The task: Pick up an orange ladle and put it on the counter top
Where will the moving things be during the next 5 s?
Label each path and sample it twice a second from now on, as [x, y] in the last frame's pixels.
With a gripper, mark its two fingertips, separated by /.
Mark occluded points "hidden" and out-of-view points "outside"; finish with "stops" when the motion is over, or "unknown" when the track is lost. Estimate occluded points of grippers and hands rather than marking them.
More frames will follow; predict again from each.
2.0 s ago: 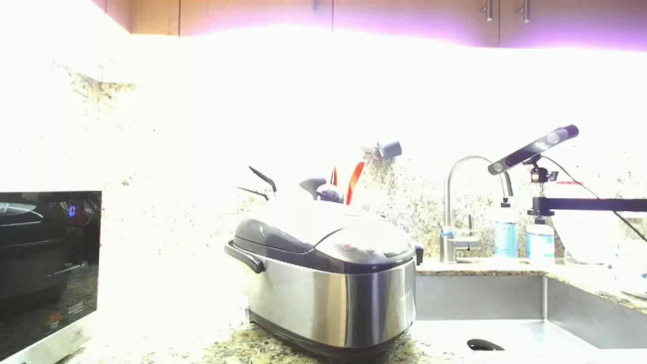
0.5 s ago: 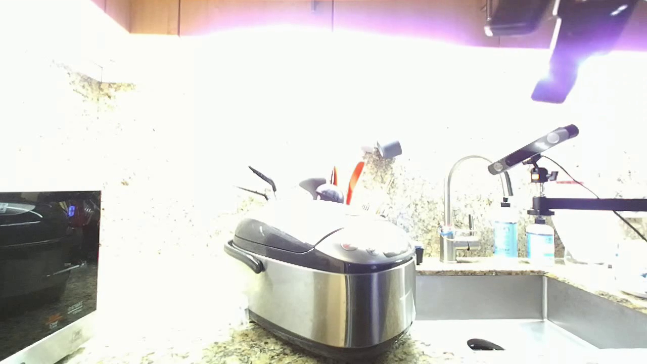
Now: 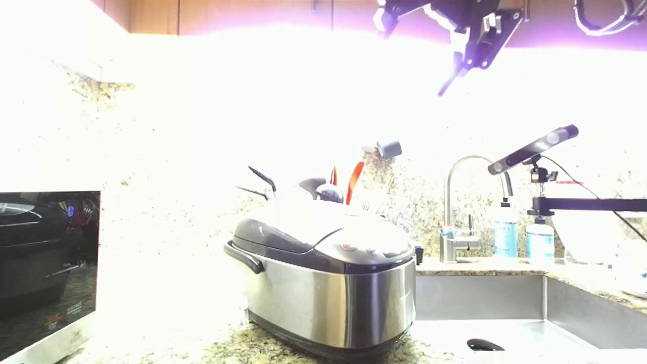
gripper: [428, 91]/[373, 55] [419, 95]/[372, 70] [420, 95]/[374, 72] [422, 93]/[378, 70] [432, 86]/[394, 68] [421, 113]/[384, 100] [406, 124]/[372, 118] [396, 112]/[362, 113] [395, 114]/[361, 115] [394, 125]/[362, 129] [383, 128]/[352, 131]

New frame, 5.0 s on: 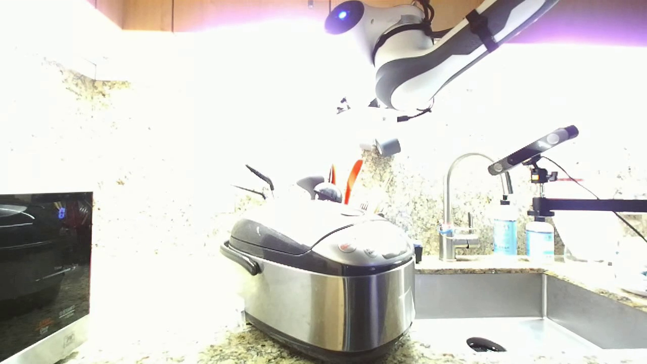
orange ladle: [334, 197] [334, 197] [334, 197] [334, 197] [334, 197] [334, 197] [336, 197] [338, 191] [339, 171] [335, 164] [331, 158]
gripper: [383, 128]/[352, 131] [363, 133]/[333, 137] [356, 139]/[326, 143] [355, 141]/[326, 147] [355, 144]/[325, 151] [354, 150]/[328, 156] [346, 156]/[336, 158] [341, 150]/[339, 150] [340, 124]/[338, 124] [340, 112]/[338, 112] [326, 105]/[324, 105]

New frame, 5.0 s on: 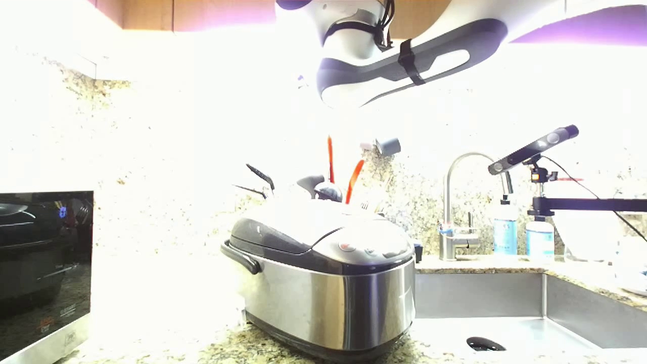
orange ladle: [331, 158] [322, 151] [317, 149] [315, 149] [310, 154] [307, 156] [303, 151] [295, 145] [275, 142] [260, 136] [236, 144]
gripper: [326, 105]/[324, 105] [315, 93]/[313, 93] [309, 91]/[307, 91] [304, 89]/[301, 90] [282, 102]/[280, 103] [284, 111]/[282, 112] [284, 99]/[282, 100] [271, 84]/[269, 85] [255, 69]/[253, 70] [238, 64]/[236, 65] [214, 70]/[211, 71]

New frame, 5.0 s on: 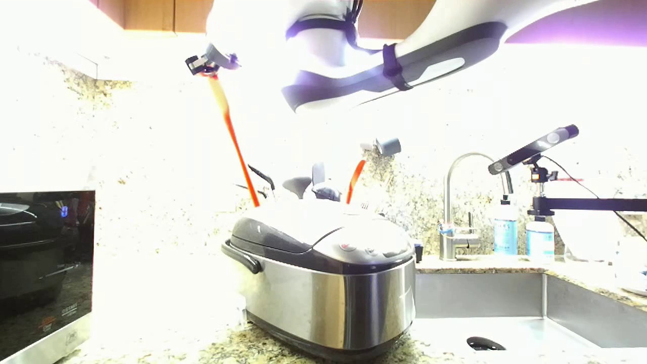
orange ladle: [236, 144] [200, 152] [164, 156] [130, 169] [143, 188] [179, 207] [200, 219] [216, 218] [231, 210] [240, 179] [245, 136]
gripper: [214, 70]/[211, 71] [176, 78]/[173, 79] [127, 85]/[123, 86] [103, 86]/[99, 87] [119, 111]/[115, 113] [158, 131]/[155, 132] [179, 138]/[176, 140] [209, 133]/[206, 134] [247, 125]/[245, 126] [261, 95]/[258, 96] [256, 53]/[253, 54]

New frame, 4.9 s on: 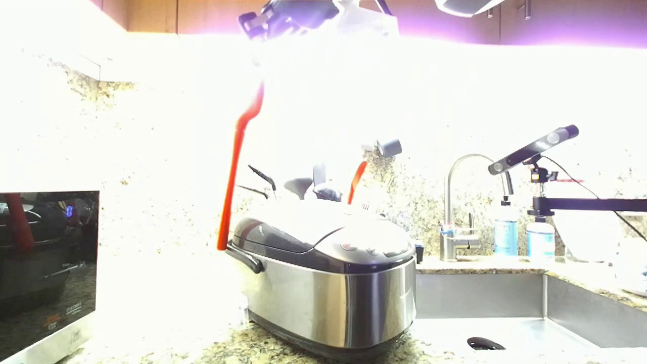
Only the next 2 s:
orange ladle: [239, 142] [287, 102] [377, 113] [491, 323] [492, 345]
gripper: [255, 61]/[252, 62] [292, 3]/[289, 3] outside outside [388, 48]/[385, 48]

